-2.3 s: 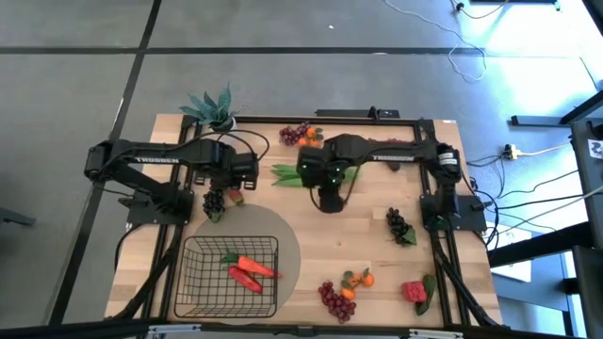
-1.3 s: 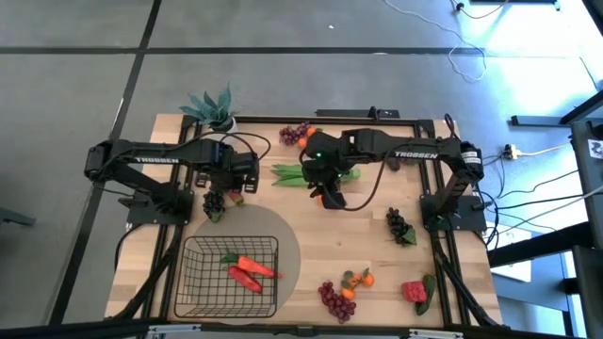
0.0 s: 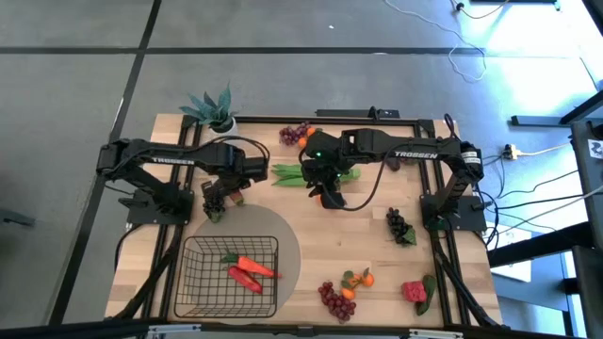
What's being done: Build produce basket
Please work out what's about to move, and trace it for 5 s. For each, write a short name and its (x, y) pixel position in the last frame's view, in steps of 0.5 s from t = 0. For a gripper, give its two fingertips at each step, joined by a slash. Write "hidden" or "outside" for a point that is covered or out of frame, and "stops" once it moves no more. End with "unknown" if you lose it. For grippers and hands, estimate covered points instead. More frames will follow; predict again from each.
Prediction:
dark red sweet potato: (232, 191) (232, 191) (232, 191) (232, 191) (232, 191) (230, 191) (229, 191) hidden hidden hidden (232, 235)
robot's left gripper: (232, 190)/(240, 187) (229, 194)/(240, 189) (225, 197)/(236, 192) (225, 198)/(236, 193) (225, 195)/(236, 192) (227, 191)/(235, 192) (225, 191)/(233, 194) (226, 193)/(232, 198) (223, 191)/(228, 198) (222, 197)/(222, 206) (222, 230)/(218, 239)
robot's right gripper: (309, 196)/(308, 189) (309, 196)/(307, 189) (308, 195)/(306, 189) (307, 195)/(305, 188) (307, 195)/(305, 189) (307, 195)/(305, 189) (307, 195)/(305, 189) (307, 195)/(305, 189) (307, 195)/(305, 189) (307, 195)/(305, 189) (307, 208)/(304, 202)

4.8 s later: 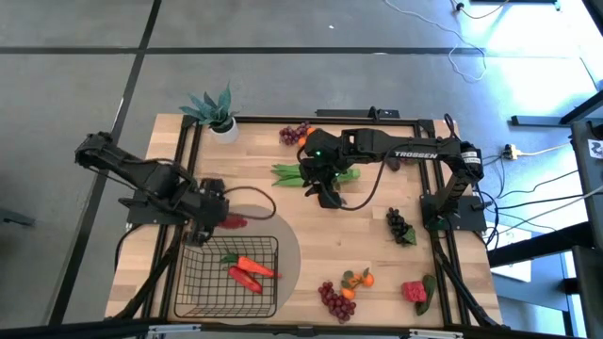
dark red sweet potato: (228, 221) (237, 255) (244, 259) (250, 263) (255, 266) (256, 269) (256, 270) (255, 272) (253, 278) stops
red chili pepper: (245, 279) (245, 279) (245, 279) (245, 279) (245, 279) (245, 279) (245, 279) (245, 279) (244, 282) (240, 287) (237, 290)
robot's left gripper: (220, 216)/(217, 226) (229, 248)/(224, 257) (237, 257)/(233, 267) (242, 258)/(238, 267) (248, 259)/(246, 268) (243, 263)/(239, 272) (243, 262)/(239, 272) (244, 261)/(241, 271) (243, 257)/(241, 270) (235, 236)/(236, 249) (215, 203)/(224, 211)
robot's right gripper: (306, 196)/(304, 189) (309, 222)/(304, 217) (318, 225)/(313, 219) stops

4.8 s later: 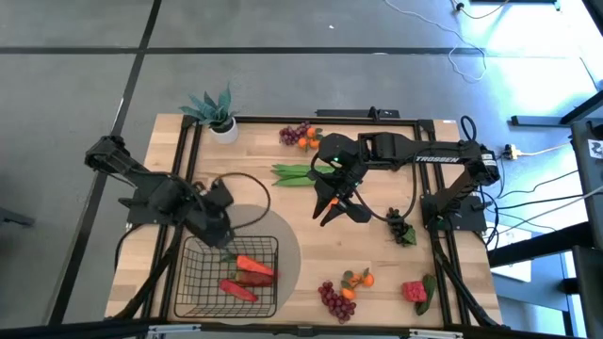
tangerine cluster with leaves: (331, 199) hidden hidden (331, 199) (331, 199) (331, 199) (330, 198) (329, 197) (324, 196) (302, 199) (274, 217)
robot's left gripper: (223, 210)/(229, 221) (217, 198)/(226, 206) (219, 194)/(227, 204) (222, 196)/(230, 205) (226, 199)/(235, 206) (226, 199)/(235, 206) (226, 199)/(235, 206) (226, 199)/(235, 206) (226, 199)/(235, 206) (227, 195)/(236, 204) (222, 187)/(229, 196)
robot's right gripper: (321, 226)/(315, 220) (314, 219)/(311, 213) (324, 194)/(326, 189) (337, 200)/(336, 193) (336, 195)/(335, 189) (334, 193)/(333, 187) (334, 197)/(333, 191) (333, 194)/(333, 194) (329, 192)/(329, 192) (309, 194)/(309, 194) (277, 211)/(277, 211)

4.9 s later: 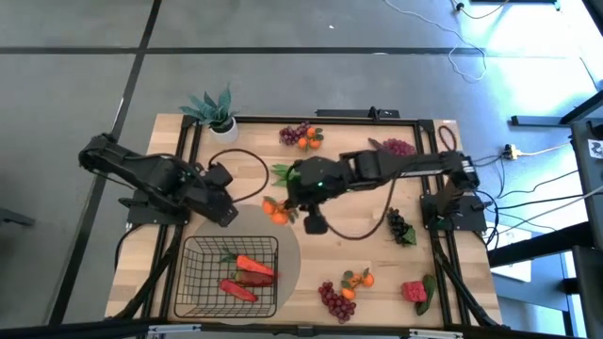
tangerine cluster with leaves: (279, 211) (253, 242) (253, 263) (254, 263) stops
robot's left gripper: (226, 189)/(233, 198) (213, 185)/(219, 195) (212, 187)/(218, 197) (212, 187)/(218, 197) (212, 187)/(218, 197) (212, 187)/(218, 197) (207, 184)/(214, 194) (208, 183)/(215, 192) (209, 189)/(217, 197) (210, 191)/(218, 198) (211, 198)/(219, 205)
robot's right gripper: (285, 207)/(285, 207) (260, 235)/(260, 235) (261, 253)/(261, 253) (262, 254)/(262, 254) (261, 252)/(260, 250) (261, 250)/(259, 246) (274, 226)/(274, 223) (313, 221)/(313, 220) (338, 239)/(338, 239) (352, 227)/(352, 227) (359, 268)/(359, 268)

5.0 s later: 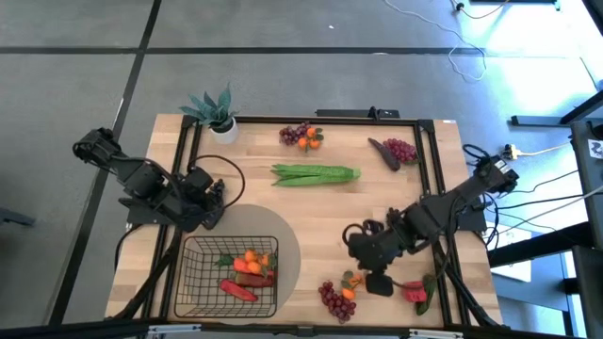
tangerine cluster with leaves: (355, 282) (355, 282) (355, 282) (355, 282) (354, 282) (345, 279) (312, 264) (265, 274) (259, 279) (259, 282) (260, 286)
robot's left gripper: (211, 198)/(219, 205) (215, 201)/(222, 210) (221, 211)/(225, 222) (221, 212)/(225, 223) (221, 212)/(225, 223) (221, 212)/(224, 223) (217, 219)/(220, 231) (217, 219)/(219, 232) (213, 226)/(213, 239) stops
robot's right gripper: (359, 268)/(359, 268) (364, 285)/(364, 282) (363, 284)/(363, 276) (360, 285)/(359, 277) (359, 281)/(359, 278) (353, 280)/(353, 280) (321, 253)/(321, 253) (270, 267)/(270, 267) (264, 271)/(264, 271) (266, 277)/(266, 277) (266, 279)/(265, 275)

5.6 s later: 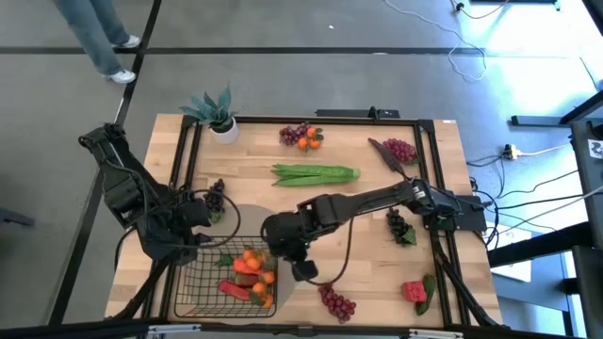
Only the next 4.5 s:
robot's left gripper: (212, 227)/(213, 239) (215, 221)/(217, 233) (216, 220)/(219, 232) (219, 216)/(221, 228) (226, 204)/(231, 215) (231, 182)/(239, 190) (231, 169)/(240, 178) (228, 152)/(237, 160) (231, 146)/(241, 152) (240, 145)/(249, 151)
robot's right gripper: (285, 261)/(284, 258) (320, 255)/(320, 255) (345, 242)/(345, 242) (385, 261)/(385, 261) (384, 260)/(384, 260) (343, 203)/(343, 203) (311, 153)/(311, 153) (309, 141)/(310, 140) (313, 133)/(316, 131) (313, 134)/(316, 132)

